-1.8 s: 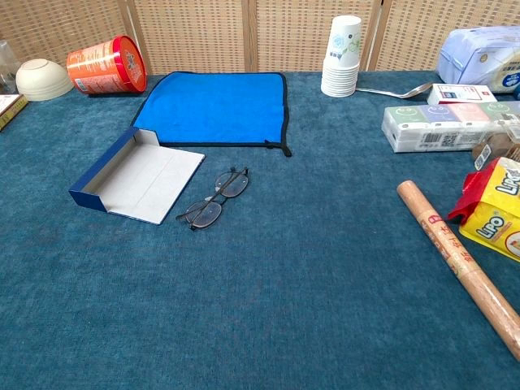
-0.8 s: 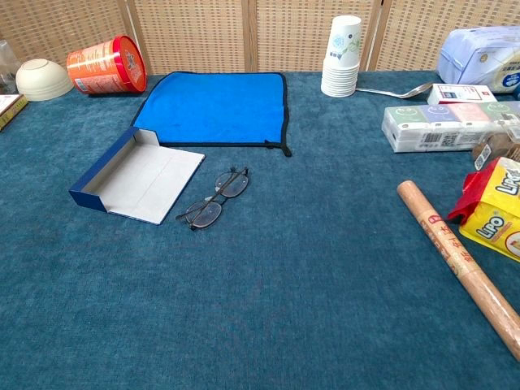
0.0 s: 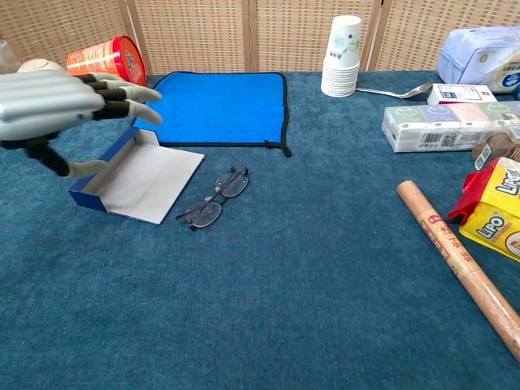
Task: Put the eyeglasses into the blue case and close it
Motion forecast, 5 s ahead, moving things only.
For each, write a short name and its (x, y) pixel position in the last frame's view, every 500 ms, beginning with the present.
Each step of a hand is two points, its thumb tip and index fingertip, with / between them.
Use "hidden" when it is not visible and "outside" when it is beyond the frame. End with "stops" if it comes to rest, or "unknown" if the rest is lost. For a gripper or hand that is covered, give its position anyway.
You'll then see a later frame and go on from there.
black-framed eyeglasses: (216, 198) (216, 198) (216, 198) (221, 202) (235, 208) (242, 210) (242, 210) (243, 211) (245, 211) (243, 211) (244, 203)
left robot hand: (106, 165)/(160, 121) (160, 181)/(218, 147) (192, 191)/(251, 162) (214, 198)/(276, 170) (241, 202)/(302, 172) (240, 206)/(293, 180) (229, 209)/(271, 192) (236, 211)/(266, 199) (240, 210)/(258, 204) (238, 205)/(247, 203) (237, 197)/(241, 195)

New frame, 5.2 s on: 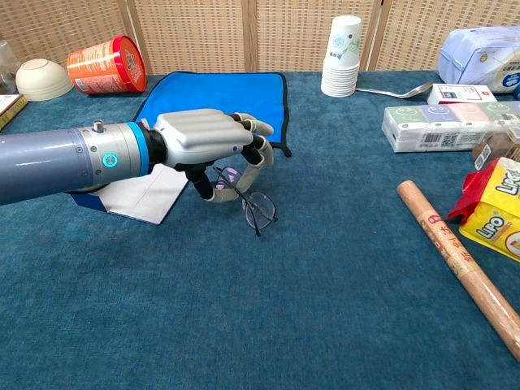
black-framed eyeglasses: (245, 198) (200, 163) (149, 169) (158, 169) (166, 172) (166, 172) (166, 173) (141, 193) (138, 193) (137, 192) (142, 184)
left robot hand: (237, 193)/(240, 190) (191, 161)/(195, 157) (139, 166)/(143, 161) (148, 167)/(158, 158) (153, 171)/(188, 146) (165, 171)/(202, 140) (184, 184)/(197, 171) (156, 206)/(172, 191) (149, 204)/(170, 184) (143, 221)/(174, 197) (152, 202)/(174, 175)

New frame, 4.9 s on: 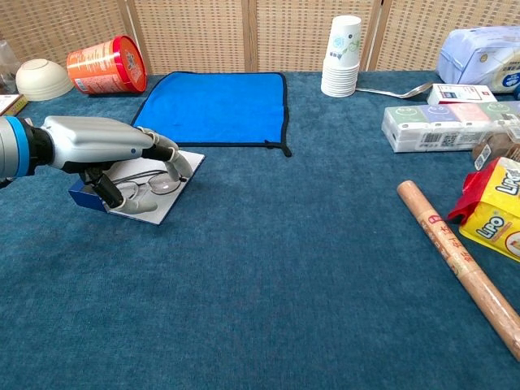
black-framed eyeglasses: (143, 186) (136, 177) (119, 173) (119, 173) (119, 173) (132, 176) (150, 180) (152, 192) (145, 201) (141, 210) (138, 229)
blue glasses case: (136, 176) (136, 176) (134, 176) (134, 176) (134, 176) (143, 183) (158, 193) (151, 209) (138, 219) (132, 229) (128, 251)
left robot hand: (157, 206)/(177, 180) (133, 187)/(162, 158) (102, 175)/(130, 146) (83, 146)/(110, 115) (77, 157)/(98, 126) (124, 163)/(143, 130) (168, 167)/(189, 133) (172, 187)/(201, 151) (138, 198)/(170, 160) (117, 206)/(151, 167) (110, 228)/(150, 185)

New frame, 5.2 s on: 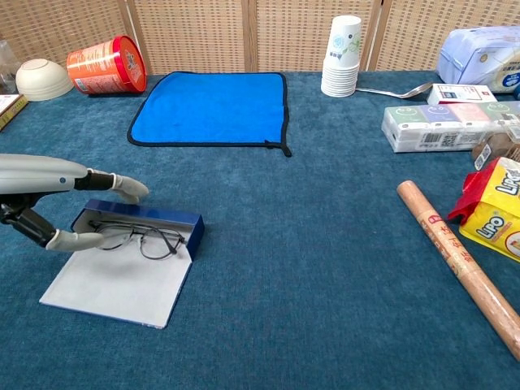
black-framed eyeglasses: (136, 239) (136, 246) (136, 249) (135, 257) (138, 276) (141, 295) (133, 310) (123, 320) (118, 326) (116, 330) (116, 334)
blue glasses case: (126, 262) (124, 270) (124, 273) (125, 282) (127, 304) (130, 325) (124, 342) (116, 353) (110, 359) (109, 363) (109, 367)
left robot hand: (105, 239)/(148, 193) (104, 235)/(148, 188) (113, 238)/(155, 193) (117, 262)/(164, 216) (112, 290)/(169, 236) (110, 316)/(175, 255) (92, 336)/(166, 269) (78, 349)/(156, 277) (66, 360)/(148, 284) (59, 371)/(144, 290) (53, 356)/(136, 272)

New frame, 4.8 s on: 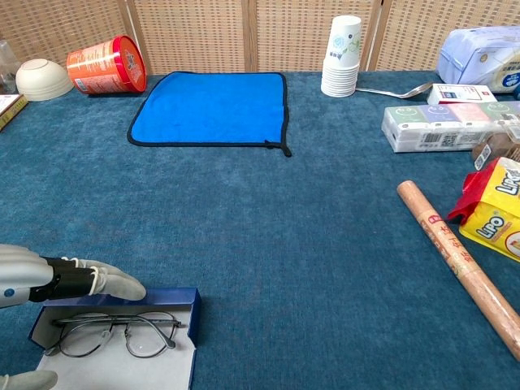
black-framed eyeglasses: (116, 334) (116, 334) (116, 334) (116, 334) (116, 334) (116, 334) (116, 334) (116, 334) (116, 334) (118, 333) (136, 314)
blue glasses case: (109, 367) (109, 367) (109, 367) (109, 367) (109, 367) (109, 367) (109, 367) (109, 367) (109, 367) (111, 365) (134, 342)
left robot hand: (57, 378)/(145, 294) (48, 322)/(123, 238) (15, 298)/(83, 202) outside (0, 388)/(11, 325) (0, 388)/(13, 320) (0, 388)/(18, 324) (0, 388)/(40, 330) (12, 388)/(70, 332) (20, 388)/(92, 339) (41, 388)/(113, 317)

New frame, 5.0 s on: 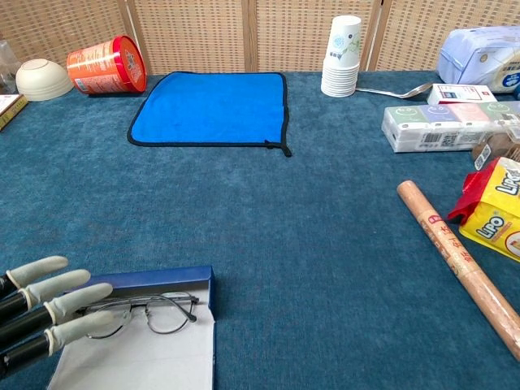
black-framed eyeglasses: (136, 314) (157, 294) (174, 278) (180, 273) (180, 273) (180, 273) (180, 273) (179, 274) (178, 274) (171, 268) (165, 266)
blue glasses case: (134, 342) (157, 317) (176, 290) (182, 275) (182, 275) (182, 275) (182, 275) (181, 275) (178, 274) (167, 269) (160, 266)
left robot hand: (41, 388)/(113, 317) (60, 384)/(128, 279) (91, 345)/(145, 241) (130, 322)/(170, 230) (158, 315)/(180, 259) (161, 305)/(167, 285) (158, 309)/(165, 292) (151, 310)/(157, 293) (147, 300)/(153, 284) (132, 277)/(139, 262) (123, 261)/(131, 245)

